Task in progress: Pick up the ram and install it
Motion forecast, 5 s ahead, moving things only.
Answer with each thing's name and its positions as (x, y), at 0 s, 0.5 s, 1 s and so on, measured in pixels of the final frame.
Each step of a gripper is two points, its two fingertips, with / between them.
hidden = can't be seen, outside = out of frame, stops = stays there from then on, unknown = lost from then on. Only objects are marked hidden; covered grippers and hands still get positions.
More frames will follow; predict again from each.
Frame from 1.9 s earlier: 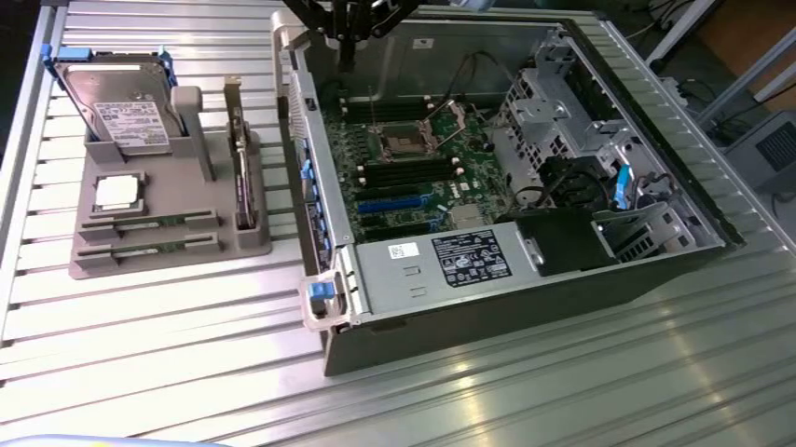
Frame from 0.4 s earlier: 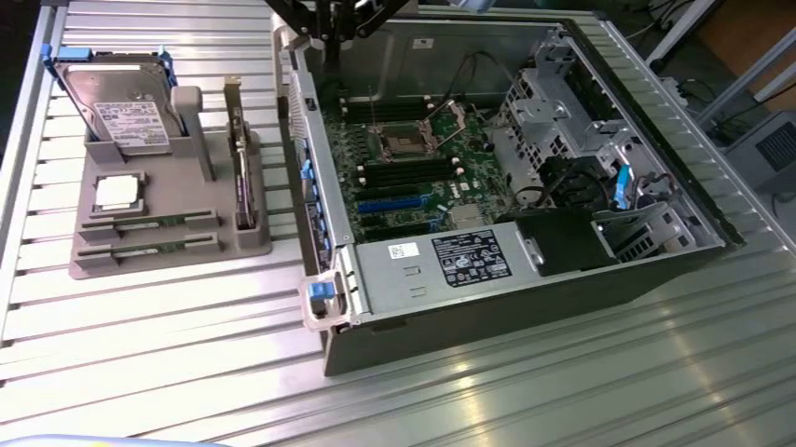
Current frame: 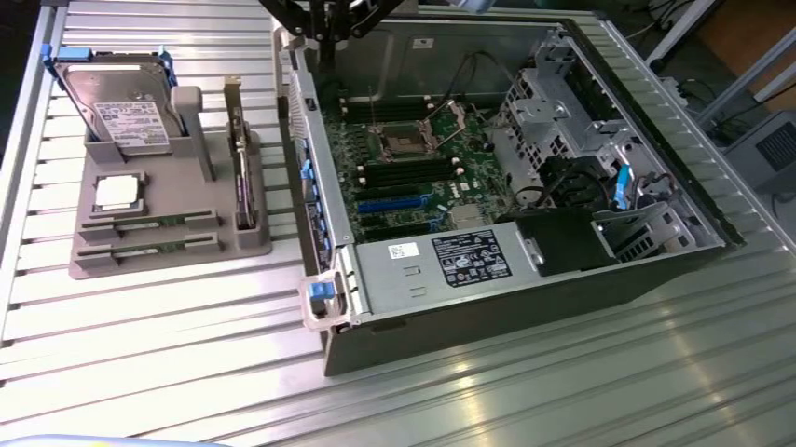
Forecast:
gripper: (303, 139)/(303, 139) (292, 139)/(292, 139) (285, 139)/(285, 139) (277, 138)/(277, 138) (272, 138)/(271, 138) (266, 138)/(265, 138) (260, 138)/(260, 138) (253, 138)/(253, 138) (246, 138)/(246, 138) (241, 138)/(241, 138) (232, 138)/(232, 138)

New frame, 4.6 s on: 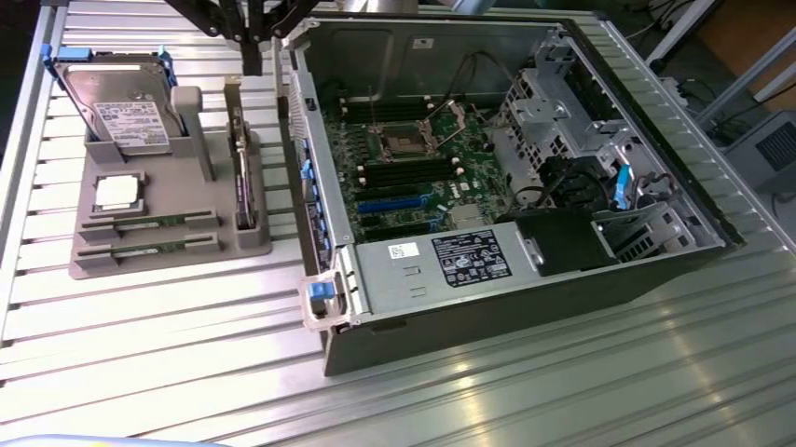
gripper: (240, 138)/(240, 138) (230, 138)/(229, 138) (220, 137)/(220, 137) (213, 137)/(213, 137) (203, 137)/(202, 137) (197, 137)/(196, 137) (188, 137)/(187, 137) (182, 137)/(181, 137) (174, 136)/(174, 136) (167, 136)/(167, 136) (160, 136)/(160, 136)

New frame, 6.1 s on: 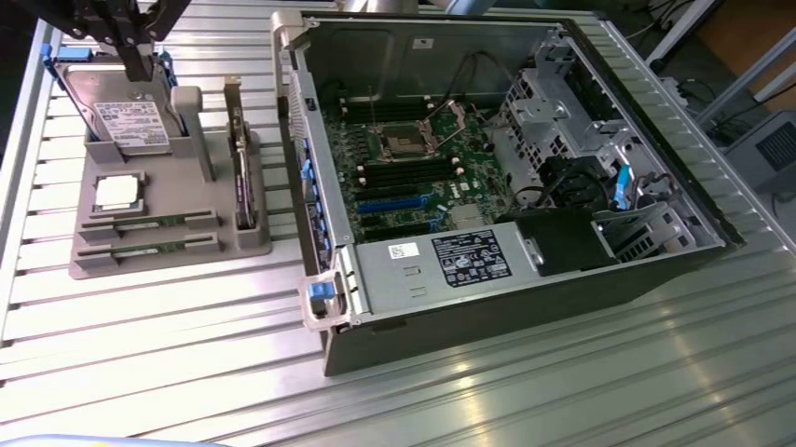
gripper: (150, 137)/(150, 137) (146, 143)/(146, 143) (141, 151)/(141, 151) (134, 161)/(134, 161) stops

